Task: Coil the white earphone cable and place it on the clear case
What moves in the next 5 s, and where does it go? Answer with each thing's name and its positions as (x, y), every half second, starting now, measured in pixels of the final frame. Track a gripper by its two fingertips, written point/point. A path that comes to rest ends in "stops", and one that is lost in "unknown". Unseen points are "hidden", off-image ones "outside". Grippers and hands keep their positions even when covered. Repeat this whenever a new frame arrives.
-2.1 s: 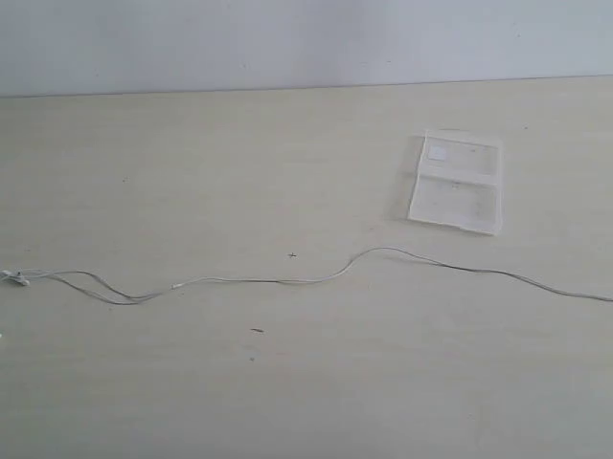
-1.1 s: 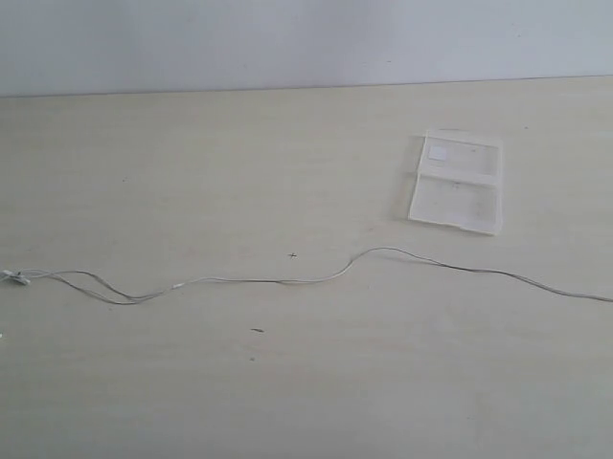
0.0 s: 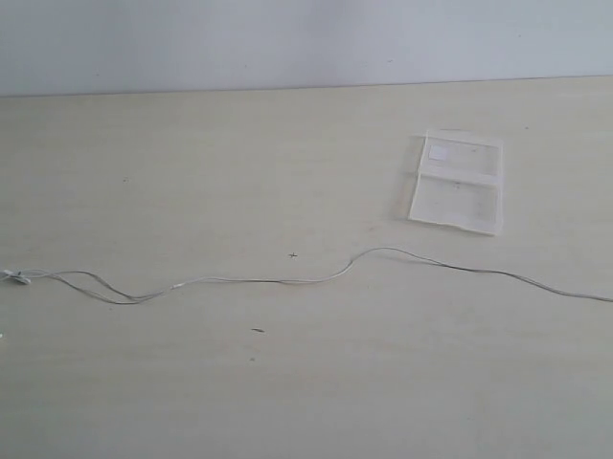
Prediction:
white earphone cable: (292, 281) (292, 281) (292, 281) (292, 281) (292, 281) (292, 281) (292, 281) (292, 281) (292, 269) (289, 208) (287, 176)
robot's right gripper: outside outside (529, 161)/(535, 150) (418, 276)/(419, 240) (399, 253)/(398, 214) (385, 269)/(386, 231) (377, 268)/(379, 230) (380, 269)/(380, 243) (381, 249)/(381, 248) (402, 86)/(403, 85) outside

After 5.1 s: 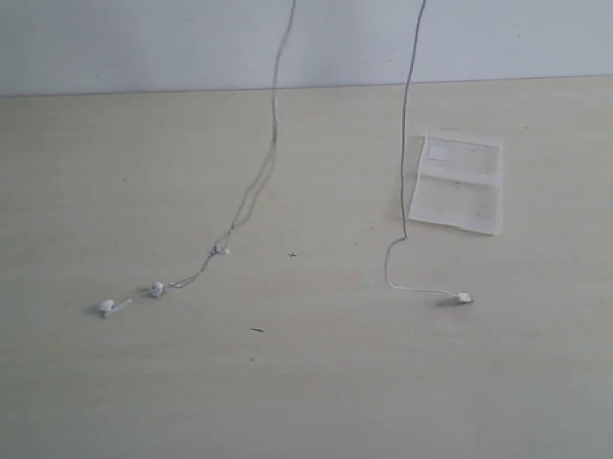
white earphone cable: (287, 172) (379, 164) (438, 181) (414, 191) (377, 199) (340, 207) (324, 213) stops
robot's left gripper: outside outside outside outside outside outside outside outside (74, 117)/(105, 139) (226, 144)/(256, 195) (267, 145)/(307, 204)

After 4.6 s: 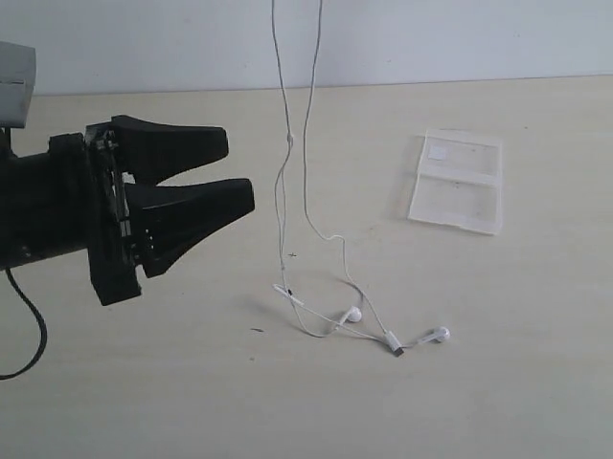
robot's left gripper: (233, 140)/(261, 196) (272, 148)/(321, 207) (247, 138)/(311, 174) (267, 158)/(328, 189) (274, 123)/(337, 159) (288, 139)/(345, 172) (308, 150)/(322, 158) (313, 151)/(318, 154) (293, 138)/(343, 173) (291, 149)/(334, 192) (283, 149)/(314, 195)

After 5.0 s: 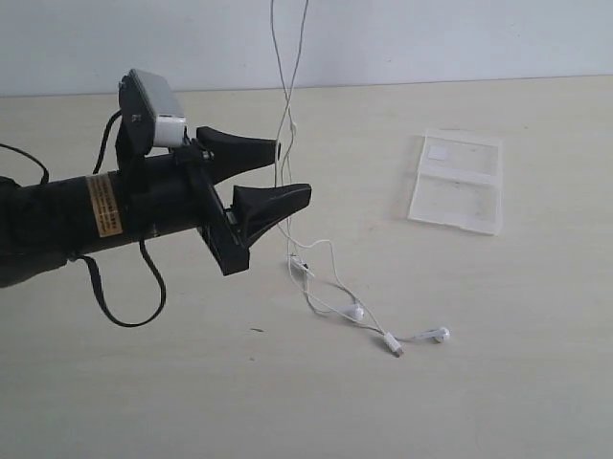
white earphone cable: (318, 222) (313, 222) (311, 222) (310, 222) (310, 221) (310, 217) (311, 211) (312, 204) (304, 195) (290, 185) (281, 184)
robot's left gripper: (283, 149)/(314, 195) (274, 139)/(303, 178) (273, 132)/(302, 175) (279, 128)/(306, 173) (295, 139)/(306, 158) (298, 147)/(298, 148) (295, 124)/(296, 125) (291, 121)/(291, 122) (286, 84)/(287, 85) (270, 53)/(271, 54) (270, 49)/(271, 50)

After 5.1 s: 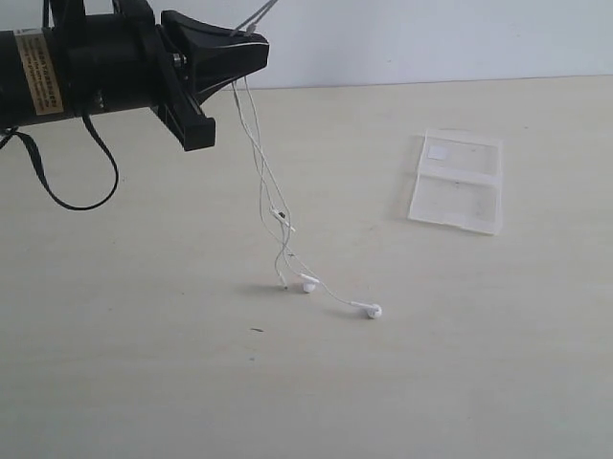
white earphone cable: (281, 184) (284, 182) (291, 180) (351, 182) (372, 196) (364, 196) (364, 196) (364, 196) (364, 196) (358, 191) (305, 163)
robot's left gripper: (270, 50)/(271, 51) (275, 50)/(276, 51) (267, 50)/(290, 78) (307, 74)/(327, 105) (311, 91)/(338, 139) (351, 105)/(388, 170) (360, 129)/(404, 188) (375, 131)/(416, 180) (392, 148)/(397, 154) (384, 145)/(385, 146) (320, 42)/(321, 43)

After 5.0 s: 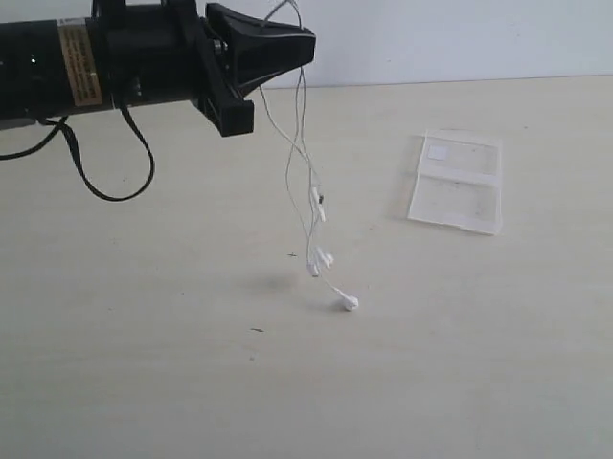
white earphone cable: (305, 163) (307, 149) (310, 135) (285, 136) (269, 139) (265, 141) (265, 148) (291, 153) (237, 155) (222, 136) (222, 145)
robot's left gripper: (320, 42)/(321, 43) outside outside outside (275, 1)/(276, 3) (271, 9)/(272, 11) (288, 16)/(289, 19) (317, 13)/(318, 15) outside (249, 19)/(249, 21) (249, 19)/(249, 21)
robot's right gripper: outside outside (469, 109)/(470, 108) (391, 201)/(391, 201) (373, 228)/(387, 216) (358, 210)/(420, 158) (345, 173)/(416, 103) (329, 180)/(397, 103) (303, 164)/(369, 78) (238, 196)/(294, 121) (205, 220)/(251, 144)

